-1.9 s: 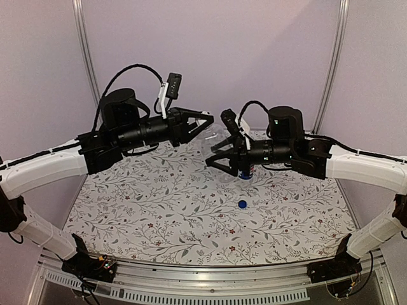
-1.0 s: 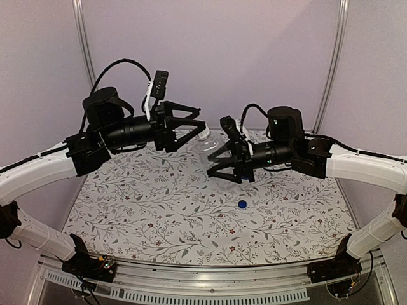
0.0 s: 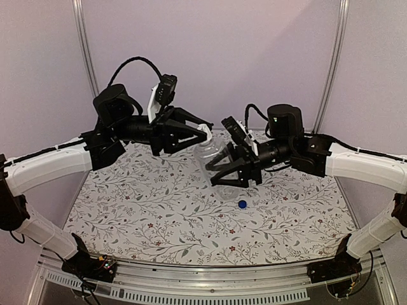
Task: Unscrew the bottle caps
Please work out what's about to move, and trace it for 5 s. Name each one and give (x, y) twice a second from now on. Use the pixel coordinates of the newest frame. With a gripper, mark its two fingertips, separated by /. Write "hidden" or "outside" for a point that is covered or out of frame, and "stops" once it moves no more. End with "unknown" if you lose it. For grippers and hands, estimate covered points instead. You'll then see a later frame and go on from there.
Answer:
clear unlabeled plastic bottle: (218, 166) (218, 155) (219, 150) (220, 158) (220, 166) (220, 170) (219, 166) (218, 153) (218, 150) (218, 158) (218, 167)
white bottle cap: (204, 132) (204, 122) (203, 119) (205, 126) (207, 134) (205, 137) (205, 133) (202, 122) (202, 121) (203, 128) (203, 136)
robot's left gripper: (210, 128)/(206, 135) (207, 117)/(209, 122) (204, 115)/(210, 116) (197, 113)/(208, 119) (204, 115)/(200, 140) (215, 128)/(208, 146) (213, 129)/(209, 137) (204, 114)/(210, 116) (191, 108)/(205, 114) (188, 106)/(190, 124) (205, 118)/(196, 138)
robot's right gripper: (211, 180)/(207, 168) (209, 166)/(210, 155) (210, 159)/(215, 149) (212, 165)/(213, 155) (217, 180)/(212, 168) (216, 184)/(210, 173) (214, 181)/(209, 171) (210, 160)/(213, 150) (211, 160)/(214, 151) (212, 171)/(210, 161) (215, 181)/(209, 172)

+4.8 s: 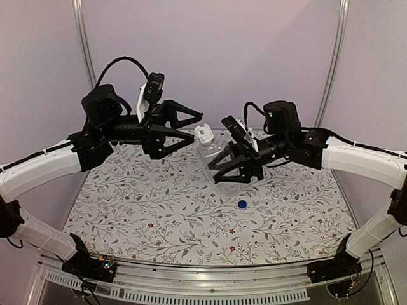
clear unlabeled plastic bottle: (218, 165) (218, 169) (217, 167) (219, 155) (220, 146) (218, 158) (220, 163) (219, 163) (217, 149) (217, 144) (217, 148)
white bottle cap: (203, 133) (203, 138) (202, 136) (203, 125) (204, 117) (205, 127) (208, 130) (209, 129) (207, 117) (206, 112) (207, 118)
robot's left gripper: (200, 116)/(193, 137) (211, 123)/(199, 140) (209, 130)/(204, 137) (206, 113)/(208, 116) (203, 108)/(212, 109) (203, 106)/(213, 117) (211, 116)/(205, 133) (214, 123)/(209, 133) (211, 111)/(212, 116) (205, 106)/(215, 109) (205, 106)/(221, 115)
robot's right gripper: (215, 177)/(210, 167) (215, 183)/(209, 174) (213, 181)/(207, 172) (210, 159)/(212, 150) (212, 152)/(216, 144) (210, 167)/(210, 158) (215, 176)/(209, 167) (215, 176)/(208, 166) (209, 160)/(208, 150) (208, 148)/(212, 140) (208, 157)/(210, 149)

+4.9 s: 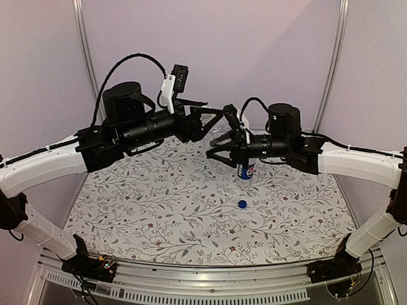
clear unlabeled plastic bottle: (217, 144) (218, 160) (219, 166) (218, 164) (217, 156) (216, 151) (216, 152) (217, 159) (219, 168) stops
white bottle cap: (207, 114) (208, 128) (207, 133) (205, 132) (203, 125) (201, 121) (200, 123) (202, 129) (206, 136) stops
robot's left gripper: (206, 107)/(222, 114) (203, 109)/(210, 125) (217, 125)/(210, 144) (217, 128)/(213, 136) (211, 117)/(213, 122) (205, 113)/(211, 115) (206, 114)/(217, 119) (203, 109)/(213, 124) (207, 117)/(200, 139) (213, 129)/(204, 143) (213, 132)/(208, 140)
robot's right gripper: (208, 153)/(211, 144) (212, 172)/(208, 162) (214, 179)/(208, 170) (214, 181)/(207, 171) (208, 169)/(206, 160) (207, 161)/(208, 153) (207, 163)/(208, 154) (210, 172)/(207, 162) (218, 182)/(210, 172) stops

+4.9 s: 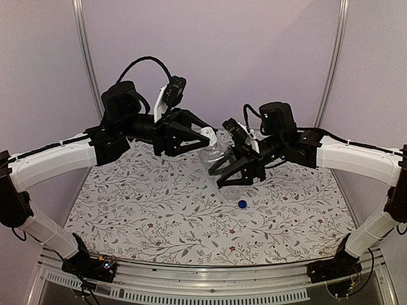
clear unlabeled plastic bottle: (221, 168) (219, 160) (219, 148) (221, 150) (233, 136) (238, 132) (239, 134) (240, 137) (239, 140) (239, 142) (238, 145)
white bottle cap: (208, 135) (205, 127) (196, 112) (182, 119) (180, 164) (190, 199) (196, 206) stops
robot's left gripper: (214, 133)/(208, 141) (208, 124)/(207, 130) (200, 107)/(206, 108) (186, 110)/(193, 111) (179, 168)/(185, 171) (189, 194)/(194, 198) (198, 204)/(203, 208) (198, 203)/(203, 207) (198, 203)/(203, 208) (191, 199)/(203, 208) (184, 174)/(199, 185)
robot's right gripper: (218, 182)/(210, 173) (212, 172)/(209, 163) (211, 157)/(214, 149) (212, 159)/(215, 151) (227, 143)/(230, 136) (230, 141)/(234, 133) (231, 143)/(235, 136) (231, 147)/(235, 139) (231, 148)/(235, 141) (231, 149)/(235, 141) (232, 153)/(235, 145)

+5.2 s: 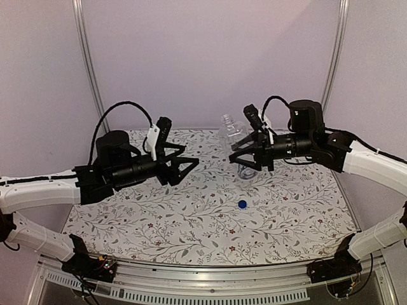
clear unlabeled plastic bottle: (238, 147) (228, 158) (221, 164) (220, 165) (217, 164) (204, 161) (188, 170) stops
robot's left gripper: (185, 149)/(198, 161) (198, 127)/(206, 140) (208, 137)/(212, 147) (209, 140)/(212, 145) (208, 140)/(211, 146) (192, 135)/(196, 140) (183, 148)/(190, 151) (184, 151)/(190, 154) (186, 153)/(192, 155) (181, 151)/(196, 156) (170, 136)/(193, 143)
robot's right gripper: (230, 157)/(233, 149) (216, 176)/(217, 166) (213, 177)/(213, 167) (212, 178)/(213, 168) (211, 183)/(214, 160) (219, 167)/(228, 145) (235, 153)/(249, 133) (236, 158)/(250, 139) (236, 159)/(250, 139) (236, 163)/(250, 144) (240, 157)/(256, 141)

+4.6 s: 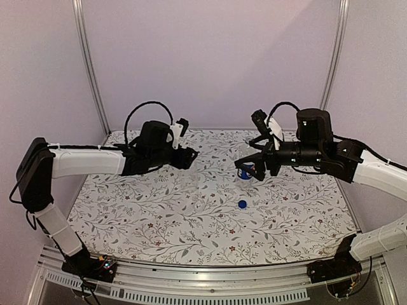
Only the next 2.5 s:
robot's left gripper: (180, 148)/(196, 154) (164, 129)/(188, 136) (136, 116)/(162, 119) (113, 111)/(138, 113) (105, 118)/(130, 122) (106, 116)/(131, 122)
robot's right gripper: (236, 163)/(250, 144) (247, 150)/(266, 138) (264, 134)/(288, 130) (274, 123)/(299, 119) (283, 124)/(308, 119) (284, 125)/(308, 119)

